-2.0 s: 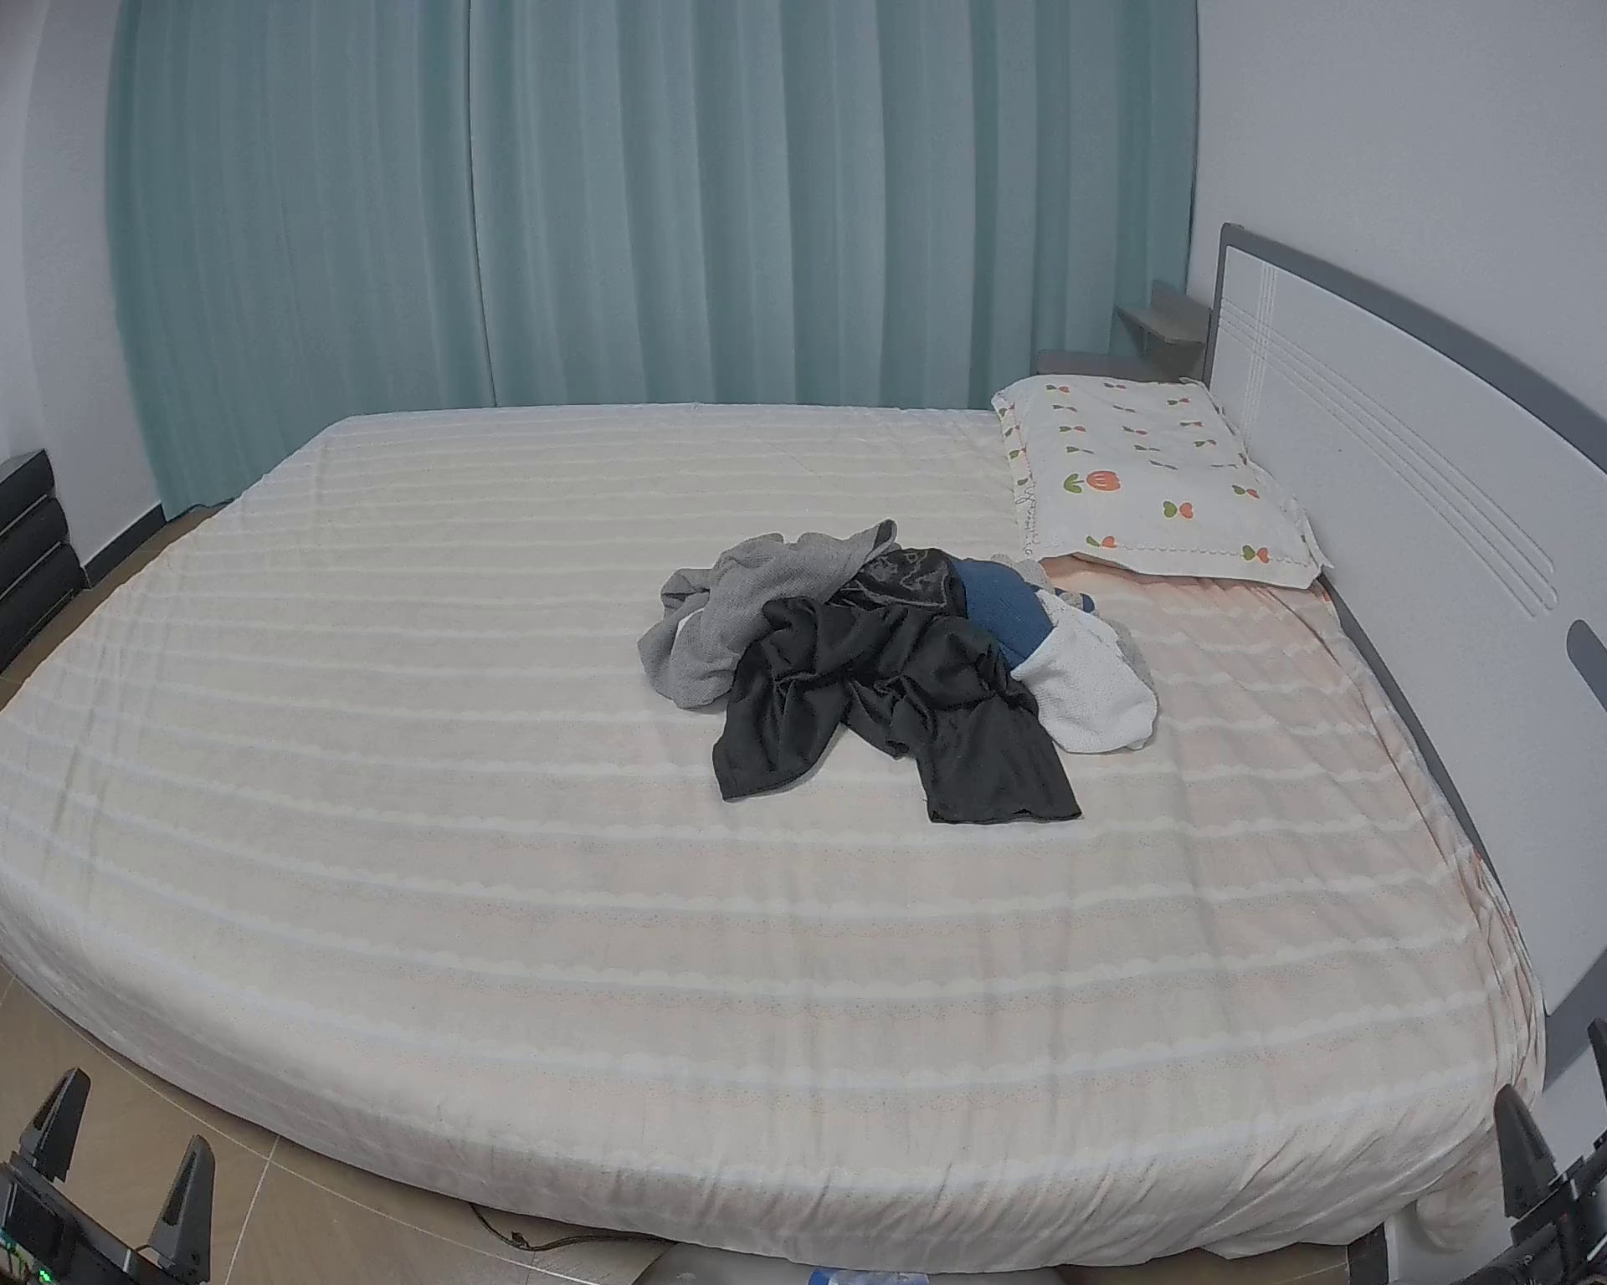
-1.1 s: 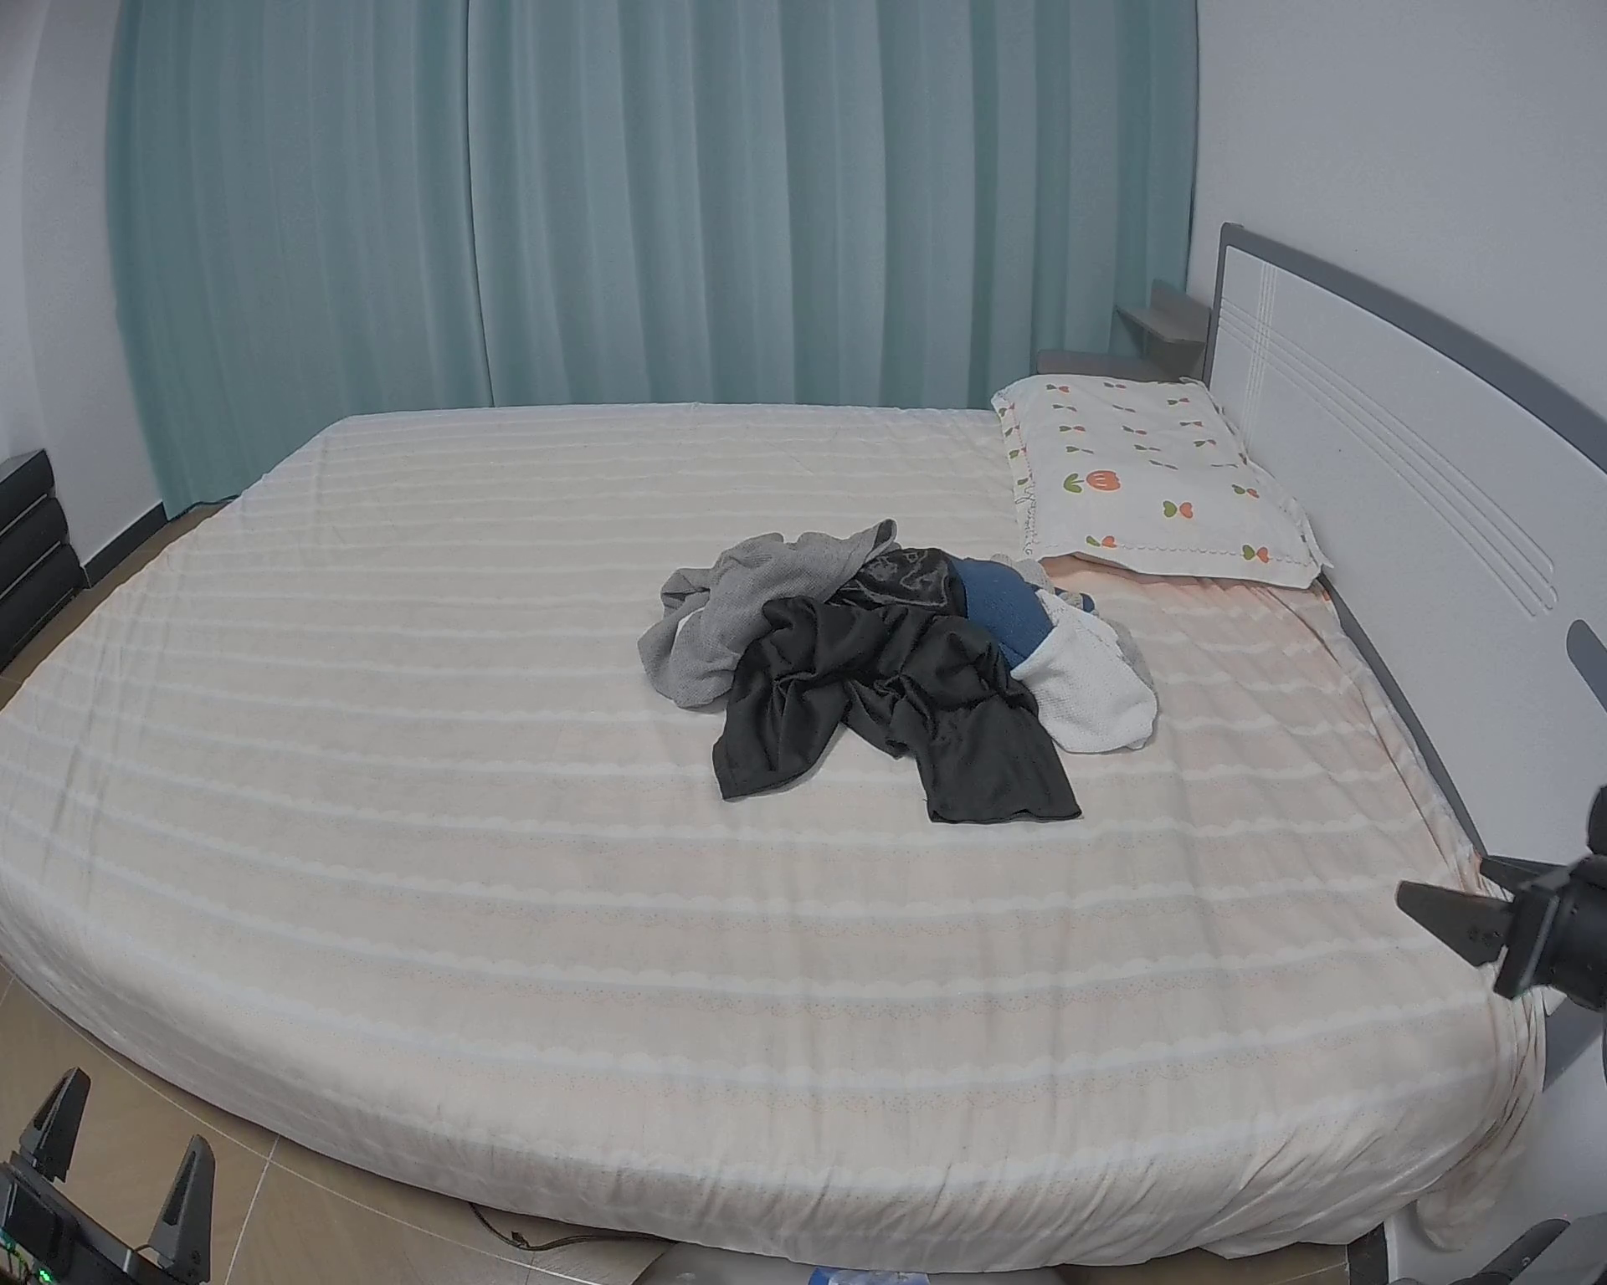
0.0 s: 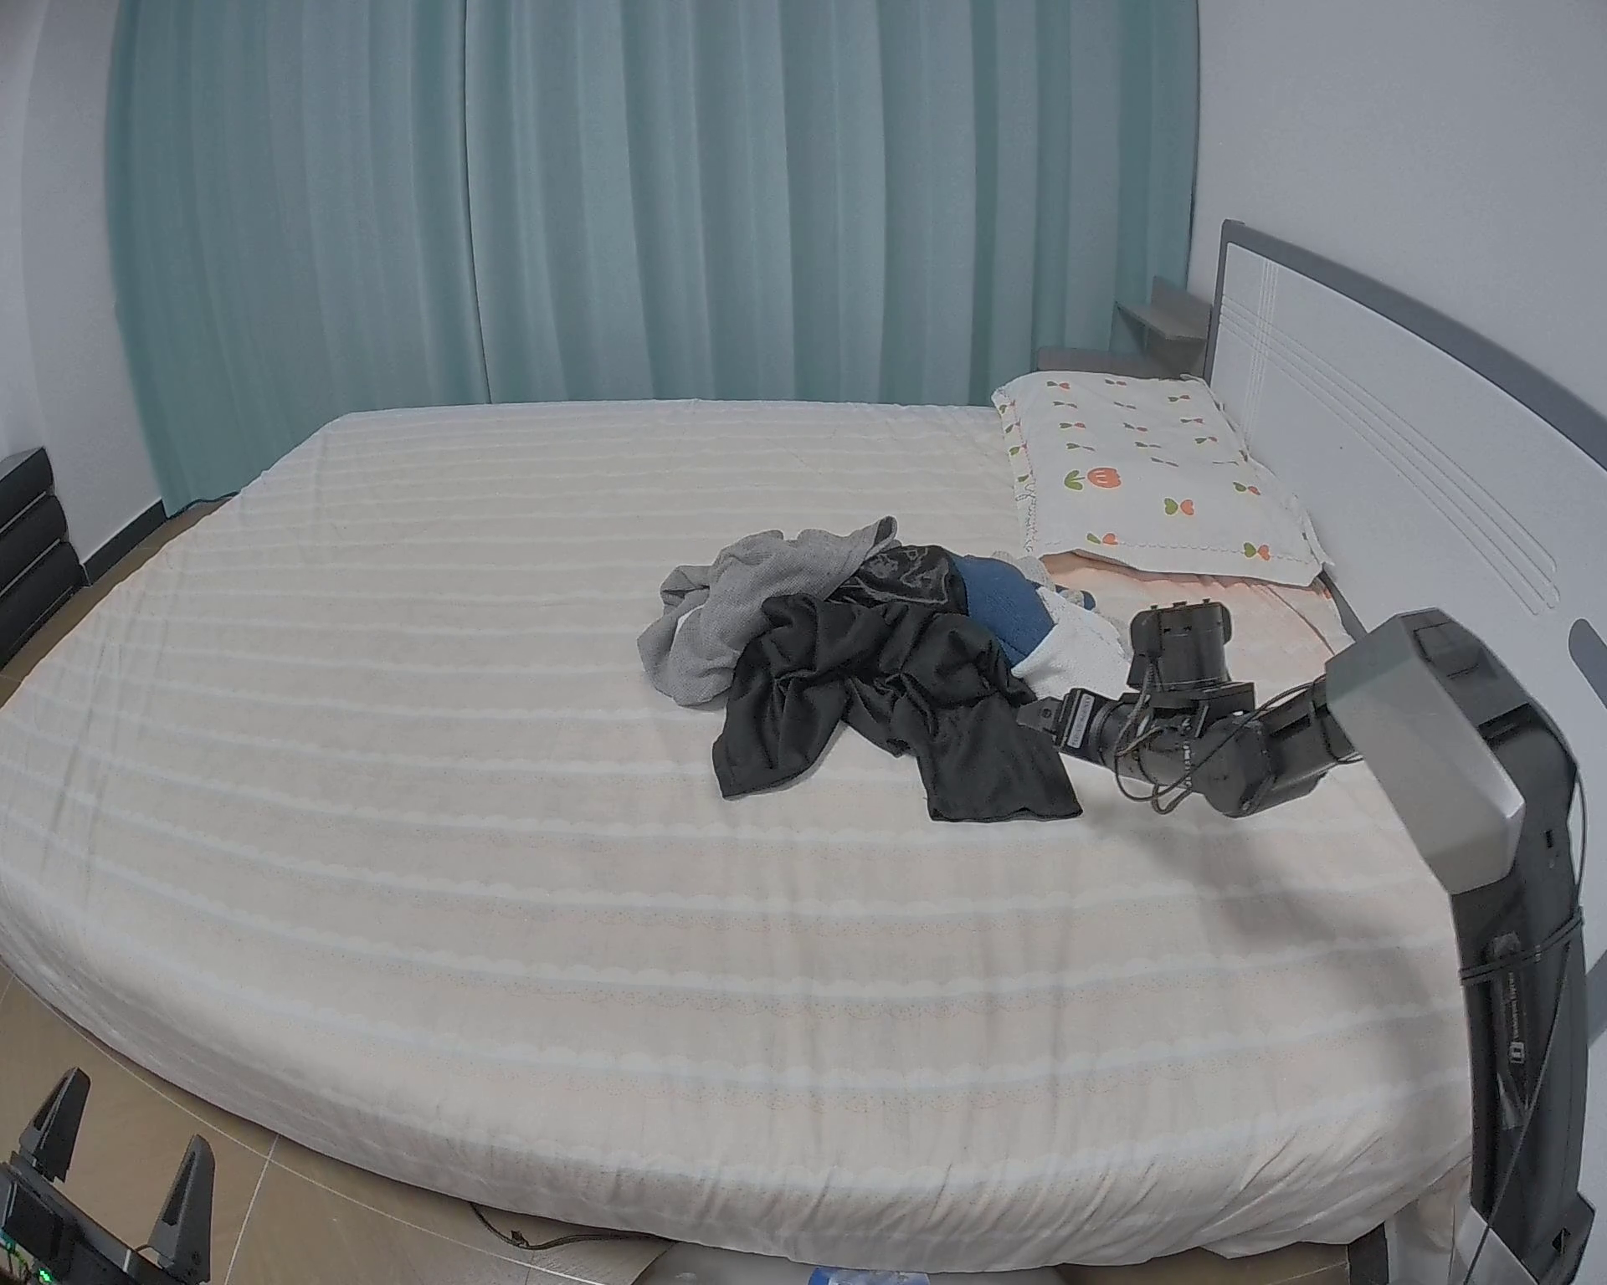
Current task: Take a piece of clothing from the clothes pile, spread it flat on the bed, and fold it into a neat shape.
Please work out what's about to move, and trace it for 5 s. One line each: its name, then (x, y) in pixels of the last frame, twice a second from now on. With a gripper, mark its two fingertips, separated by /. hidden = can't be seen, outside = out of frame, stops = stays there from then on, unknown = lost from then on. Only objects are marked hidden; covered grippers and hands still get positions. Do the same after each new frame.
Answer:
black T-shirt: (889, 700) (889, 700) (891, 700) (899, 707) (912, 723) (989, 755) (1012, 739) (1015, 741) (1013, 741) (1018, 728) (1030, 720)
robot's left gripper: (86, 1075)/(202, 1141) (86, 1075)/(202, 1141) (86, 1075)/(202, 1141) (86, 1075)/(202, 1141) (86, 1075)/(202, 1141) (88, 1075)/(204, 1142) (43, 1029)/(147, 1101) (145, 940)/(259, 1027) (370, 927)/(487, 985) (600, 907)/(717, 941) (737, 862)/(845, 888)
robot's right gripper: (1030, 705)/(1115, 737) (992, 757)/(1074, 788) (1017, 776)/(1023, 778) (1046, 789)/(1051, 792) (1106, 766)/(1111, 770) (1173, 601)/(1177, 607) (1204, 536)/(1207, 543) (1202, 539)/(1205, 545) (1190, 548)/(1193, 554) (1193, 505)/(1196, 511) (1202, 466)/(1205, 473)

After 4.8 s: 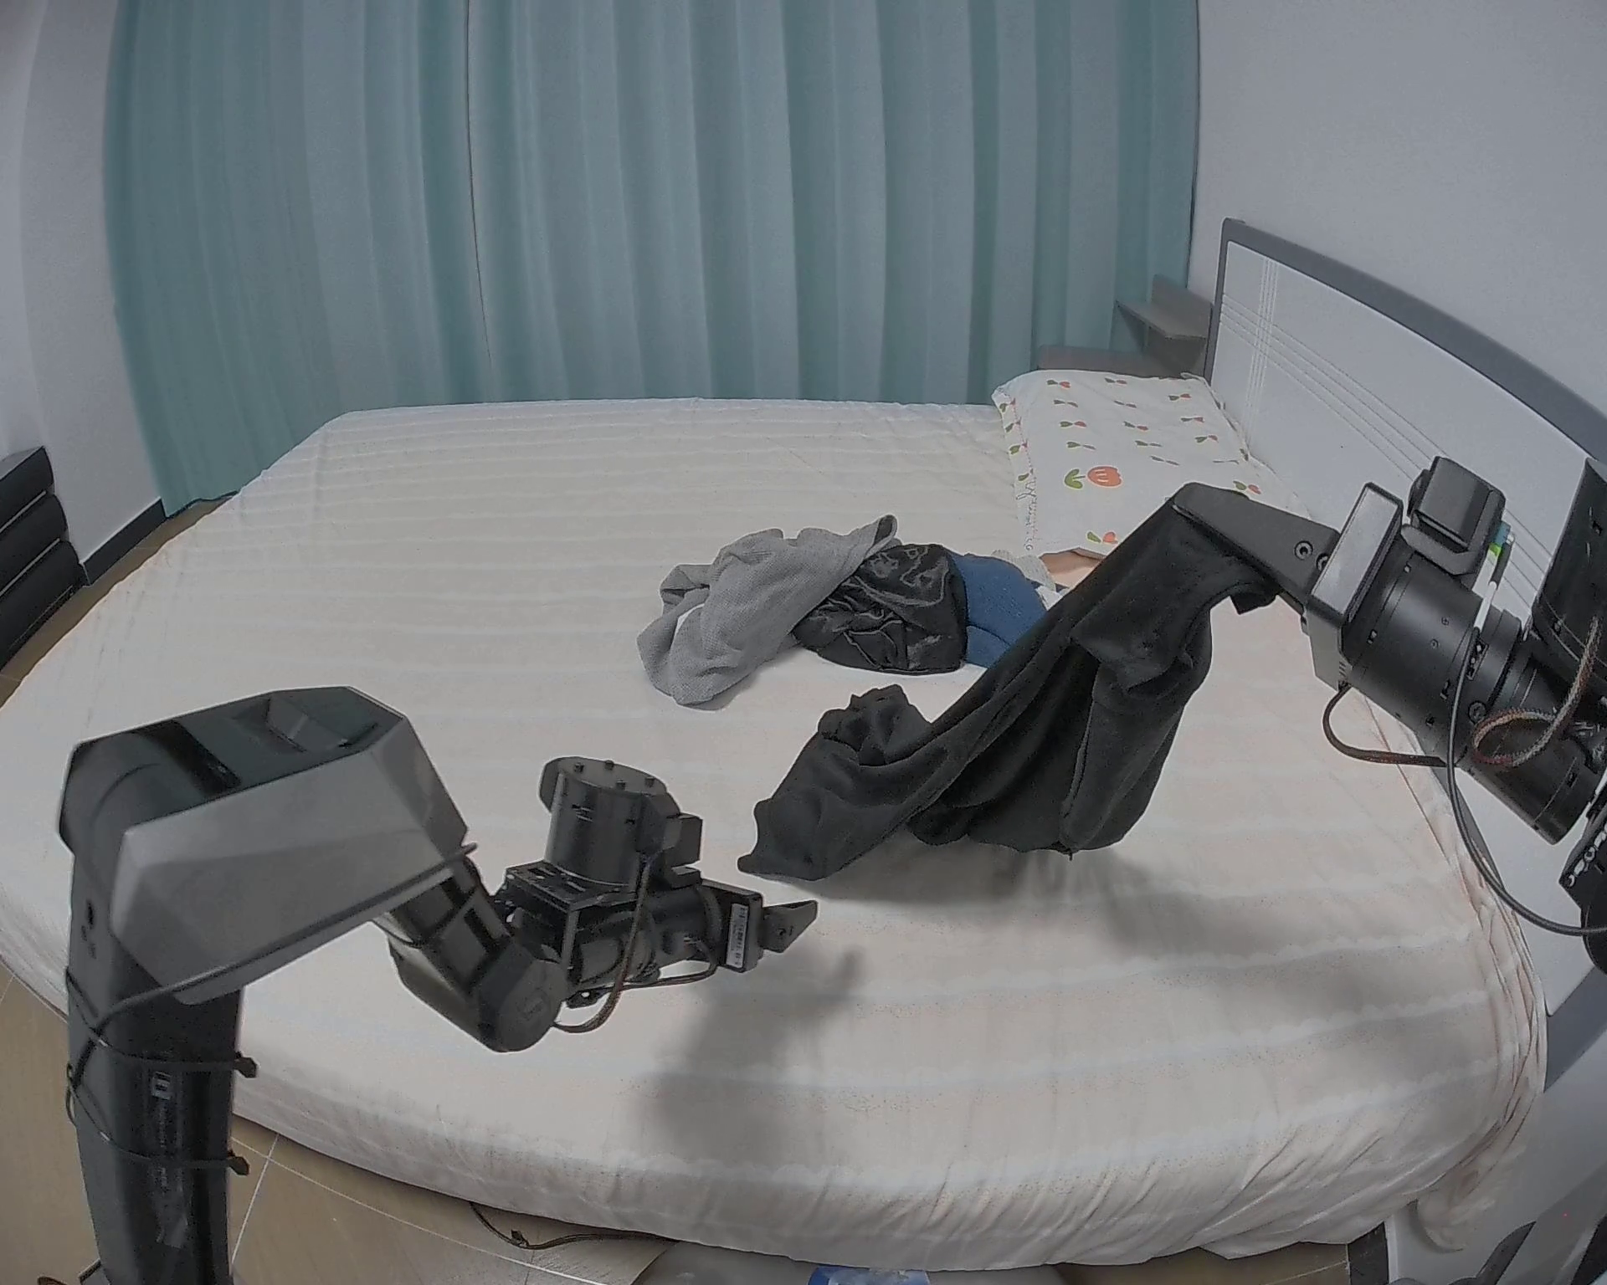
black T-shirt: (1027, 718) (1033, 724) (1028, 743) (982, 734) (921, 740) (891, 842) (879, 823) (879, 818) (904, 821) (929, 826) (949, 833)
robot's left gripper: (695, 878)/(806, 906) (767, 828)/(869, 849) (781, 845)/(788, 845) (675, 688)/(683, 685) (578, 641)/(587, 636) (594, 800)/(602, 795) (596, 839)/(603, 834) (577, 827)/(583, 822) (552, 802)/(559, 796) (540, 786)/(547, 781) (534, 781)/(541, 775)
robot's right gripper: (1198, 477)/(1200, 484) (1211, 461)/(1214, 468) (1200, 492)/(1204, 498) (1165, 379)/(1168, 385) (1161, 475)/(1165, 481) (1105, 682)/(1109, 686) (1092, 708)/(1096, 712) (1094, 699)/(1100, 703) (1109, 666)/(1115, 670) (1114, 634)/(1119, 639) (1114, 632)/(1119, 637)

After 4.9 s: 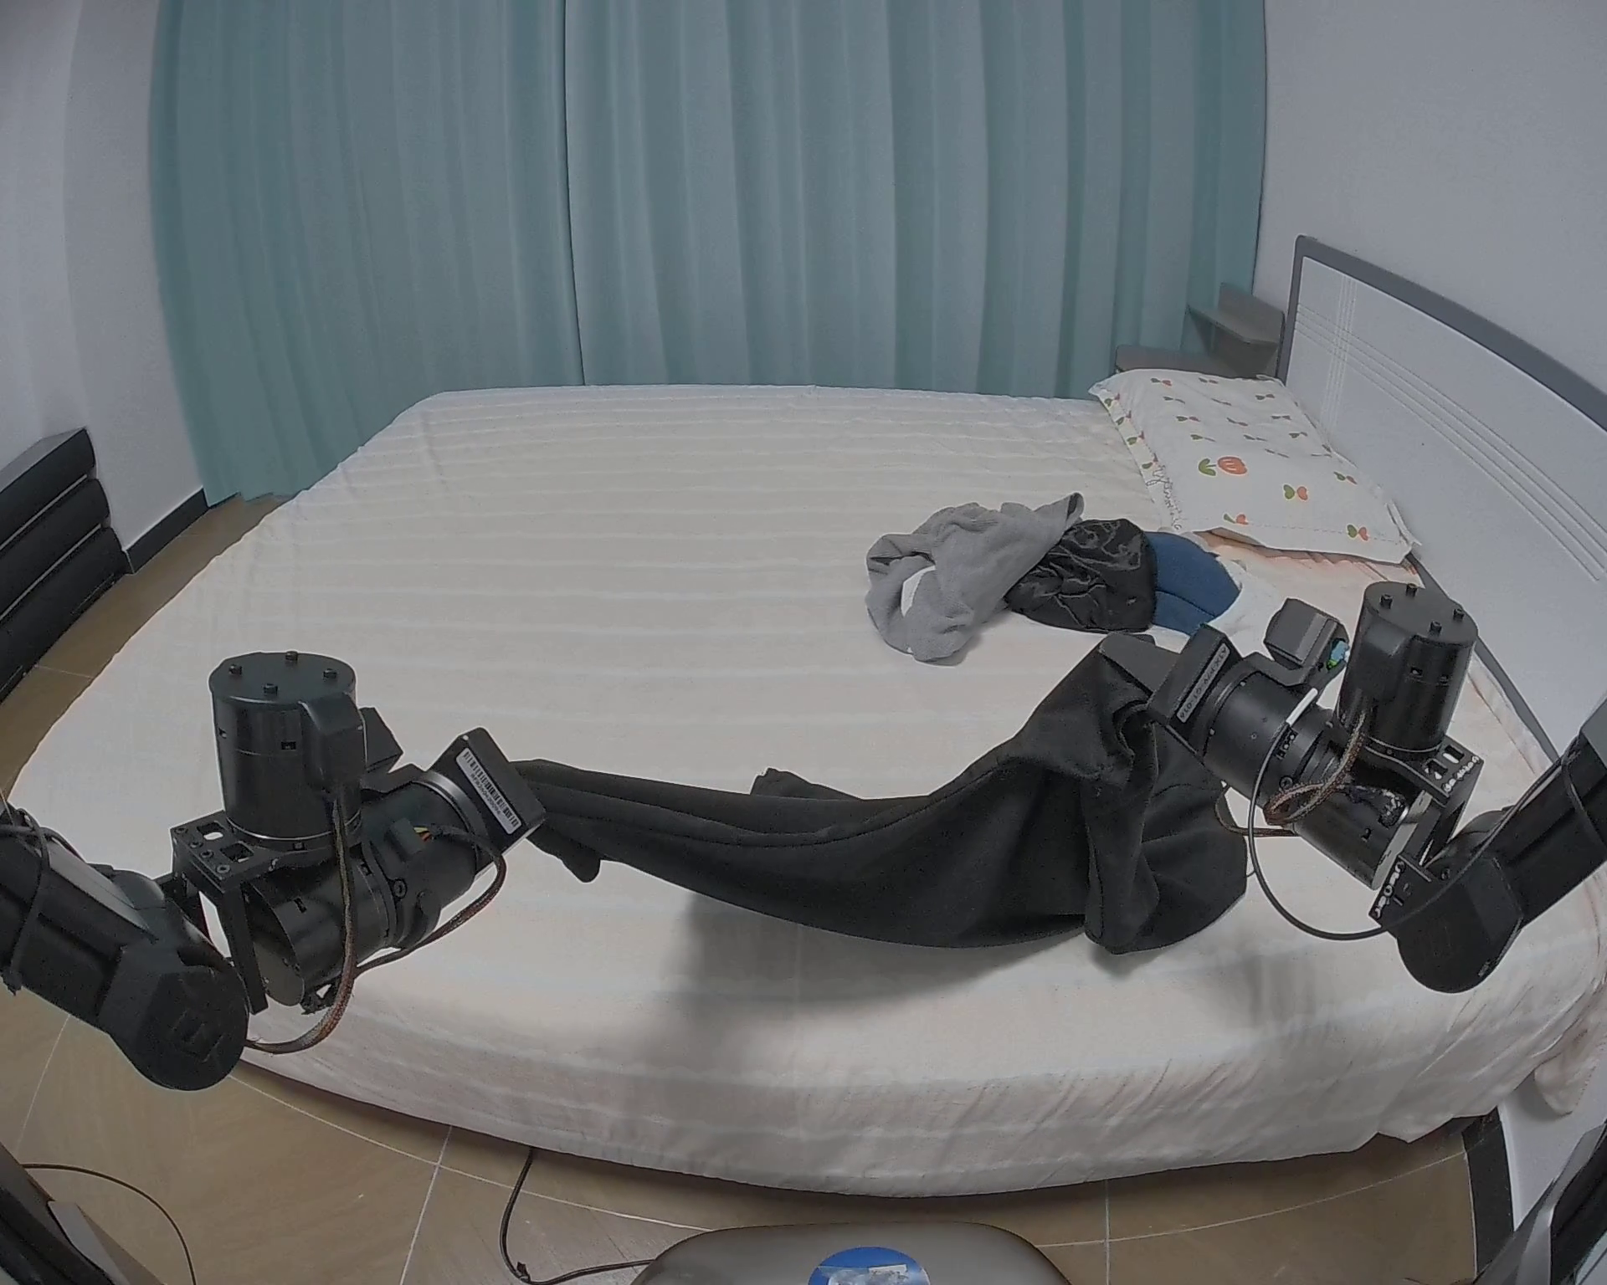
black T-shirt: (949, 831) (948, 844) (947, 857) (947, 871) (923, 808) (899, 745) (880, 721) (873, 769) (868, 832) (864, 886) (863, 921)
robot's left gripper: (535, 781)/(541, 775) (531, 782)/(538, 776) (522, 778)/(528, 773) (498, 791)/(504, 785) (474, 849)/(481, 843) (420, 754)/(427, 747) (504, 536)/(511, 528) (569, 540)/(575, 534) (613, 608)/(619, 602) (612, 663)/(618, 659) (630, 687)/(636, 683)
robot's right gripper: (1116, 631)/(1120, 635) (1113, 634)/(1117, 639) (1104, 639)/(1109, 644) (1102, 667)/(1108, 671) (1176, 683)/(1181, 688) (1349, 466)/(1351, 474) (1299, 273)/(1303, 281) (1193, 344)/(1197, 350) (1126, 476)/(1131, 481) (1097, 565)/(1102, 569) (1094, 603)/(1099, 607)

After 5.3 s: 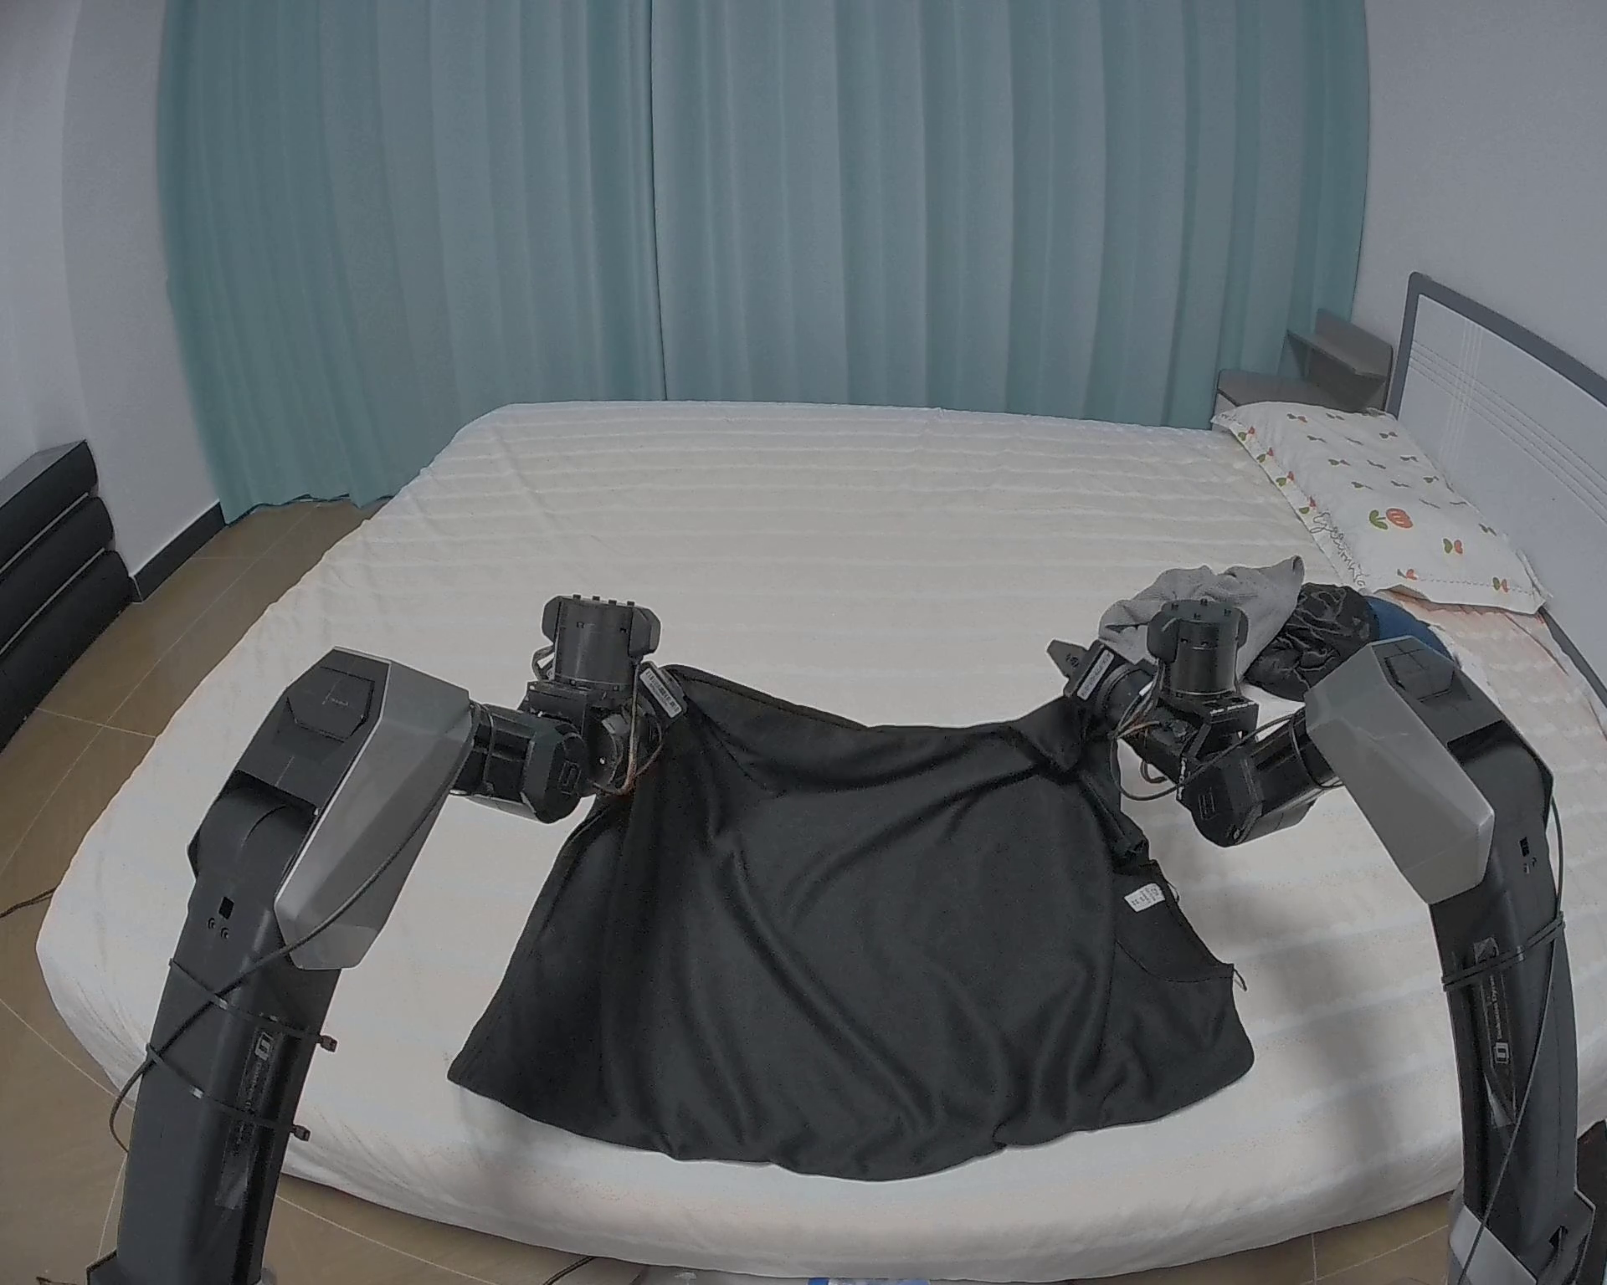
black T-shirt: (861, 936) (861, 949) (861, 949) (861, 949) (871, 946) (869, 931) (869, 931) (869, 905) (869, 880) (870, 862) (871, 848)
robot's left gripper: (602, 739)/(665, 688) (547, 820)/(624, 759) (538, 837)/(614, 765) (501, 853)/(570, 770) (498, 875)/(560, 781) (492, 912)/(553, 817) (478, 921)/(539, 824) (458, 960)/(522, 861) (460, 1018)/(529, 927) (476, 1000)/(550, 919) (498, 976)/(556, 918)
robot's right gripper: (1062, 638)/(1120, 678) (1116, 656)/(1181, 708) (1112, 709)/(1177, 756) (1087, 764)/(1137, 782) (1153, 715)/(1157, 717) (1164, 682)/(1175, 687) (1159, 699)/(1223, 747) (1209, 799)/(1268, 854) (1222, 856)/(1273, 918) (1215, 858)/(1267, 919) (1209, 865)/(1262, 926)

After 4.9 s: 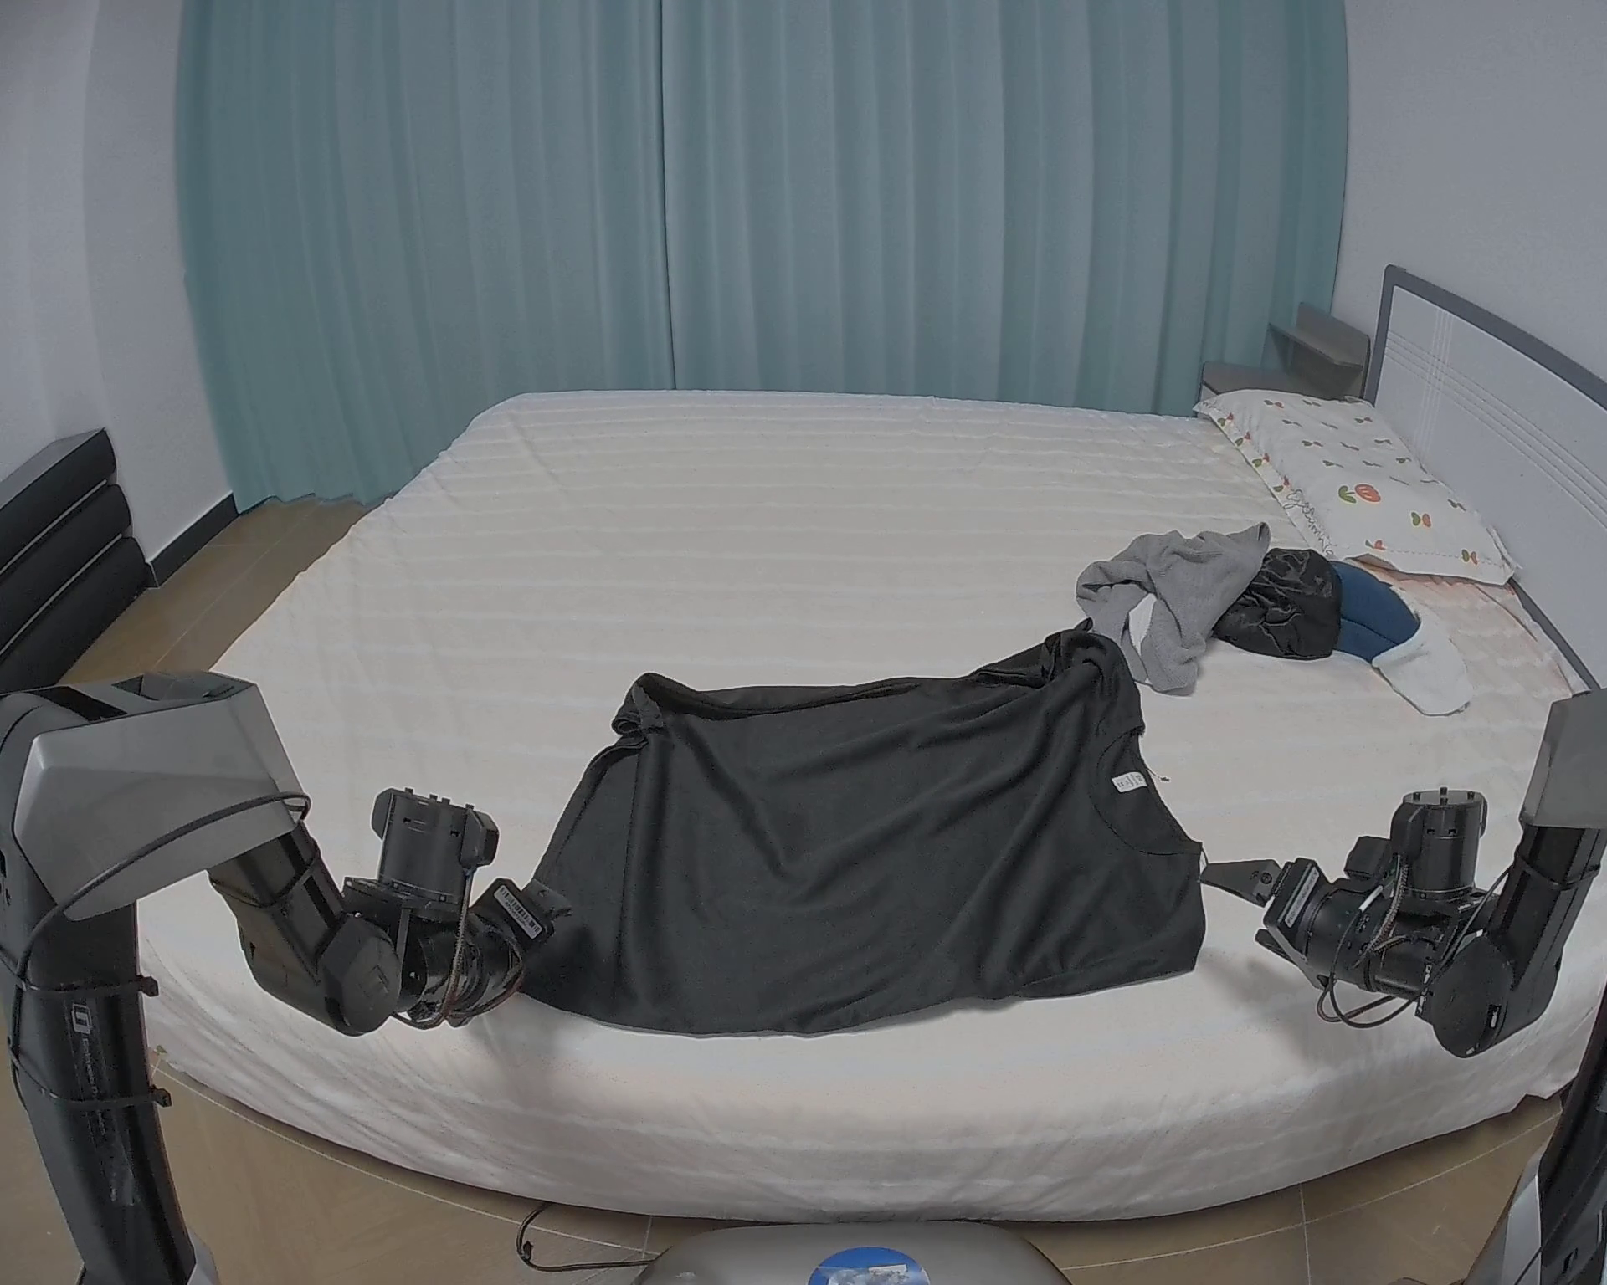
black T-shirt: (871, 848) (871, 848) (871, 848) (870, 831) (868, 804) (862, 784) (856, 786) (856, 786) (856, 786) (868, 789) (882, 809)
robot's left gripper: (492, 983)/(564, 909) (513, 932)/(517, 927) (505, 920)/(509, 915) (503, 903)/(508, 898) (476, 821)/(479, 816) (472, 786)/(475, 780) (475, 801)/(477, 795) (474, 807)/(476, 801) (474, 808)/(476, 802) (478, 834)/(481, 828) (475, 910)/(479, 905)
robot's right gripper: (1210, 863)/(1263, 924) (1171, 878)/(1227, 934) (1140, 875)/(1199, 927) (1166, 856)/(1169, 859) (1165, 719)/(1168, 722) (1120, 680)/(1127, 686) (1100, 695)/(1160, 749) (1067, 763)/(1125, 822) (1071, 795)/(1087, 810) (1117, 817)/(1120, 820) (1217, 887)/(1220, 890)

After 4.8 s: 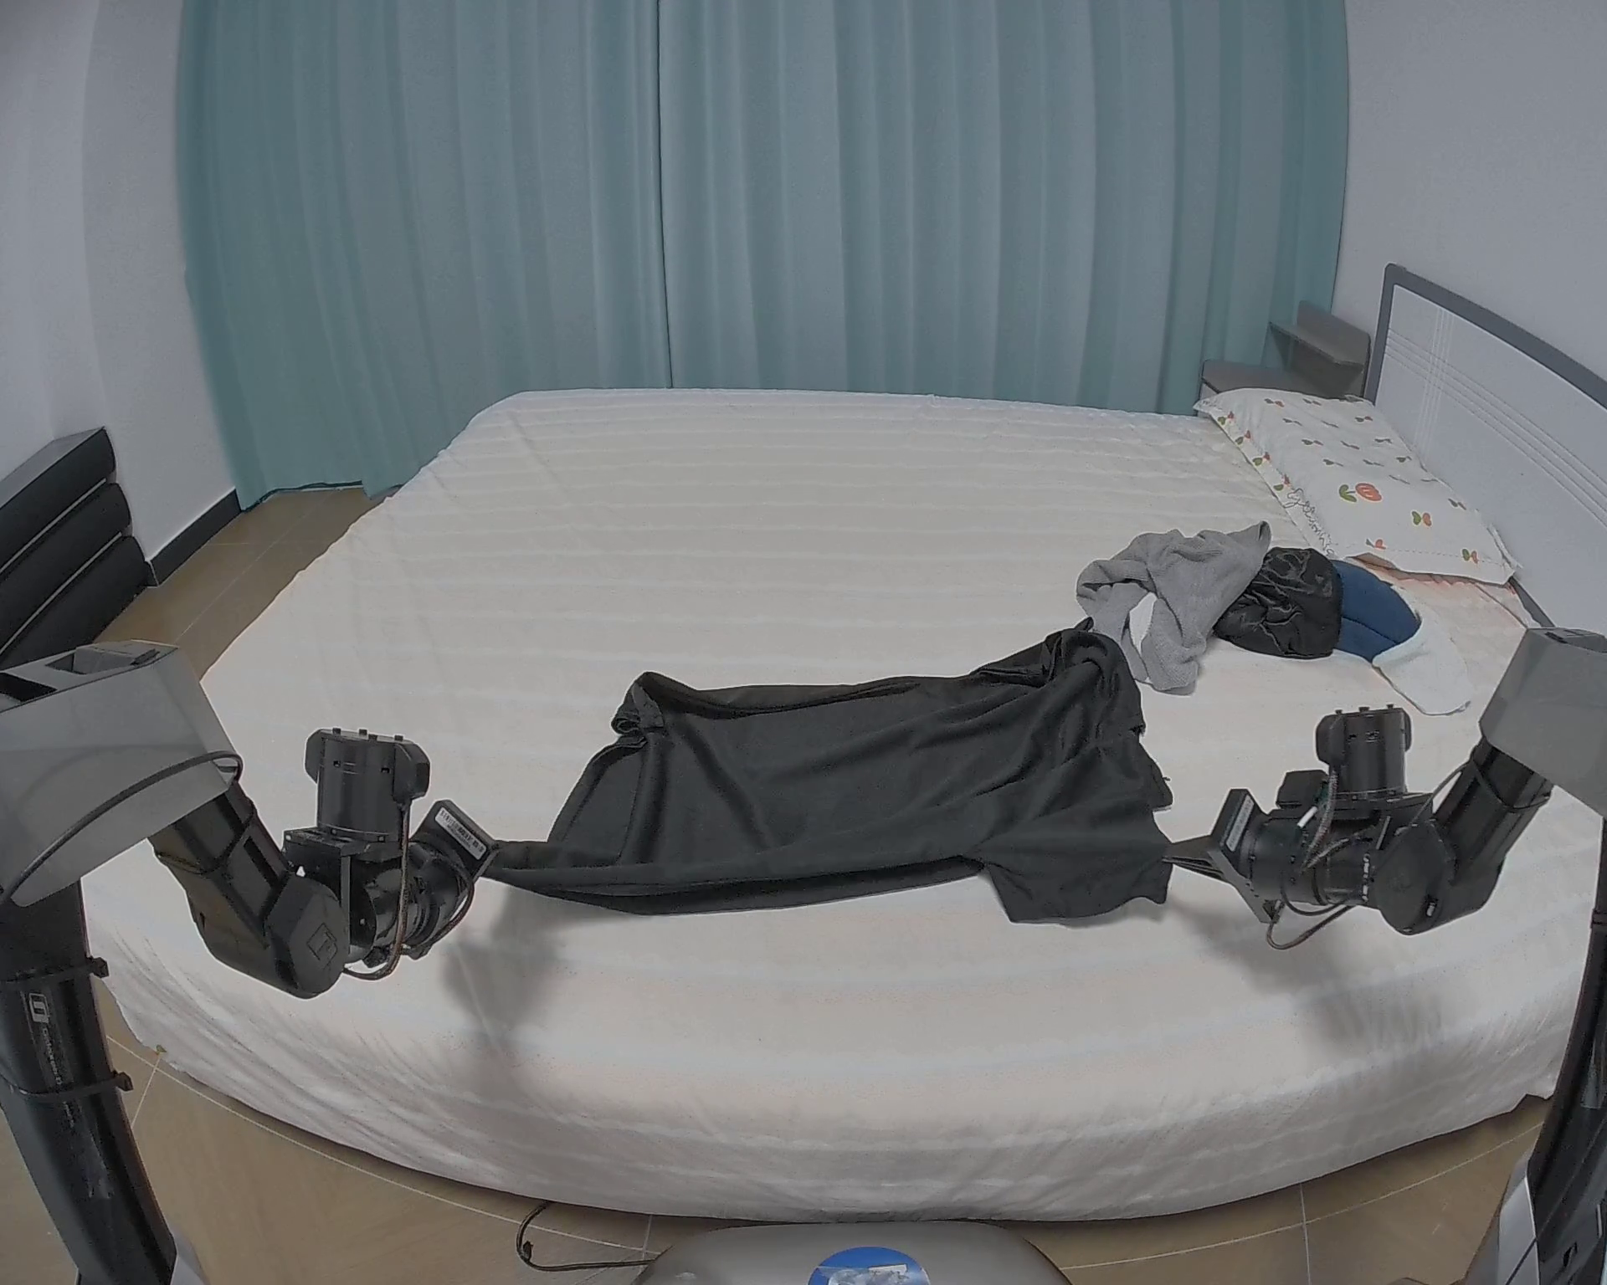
black T-shirt: (879, 793) (886, 833) (894, 873) (894, 877) (894, 881) (895, 864) (896, 836) (891, 828) (891, 828) (893, 831) (894, 841)
robot's left gripper: (474, 866)/(478, 861) (476, 970)/(482, 967) (473, 1022)/(479, 1020) (472, 1032)/(478, 1030) (472, 1030)/(478, 1029) (472, 1016)/(478, 1014) (474, 910)/(479, 906) (489, 894)/(494, 890) (489, 900)/(494, 896) (488, 903)/(492, 898) (480, 932)/(486, 928)
robot's right gripper: (1171, 842)/(1174, 845) (1259, 947)/(1262, 949) (1271, 1058)/(1275, 1059) (1238, 1067)/(1296, 1084) (1209, 977)/(1275, 1009) (1212, 957)/(1225, 964) (1210, 845)/(1214, 848) (1163, 799)/(1214, 838) (1150, 879)/(1213, 926) (1138, 923)/(1181, 951) (1210, 974)/(1214, 976)

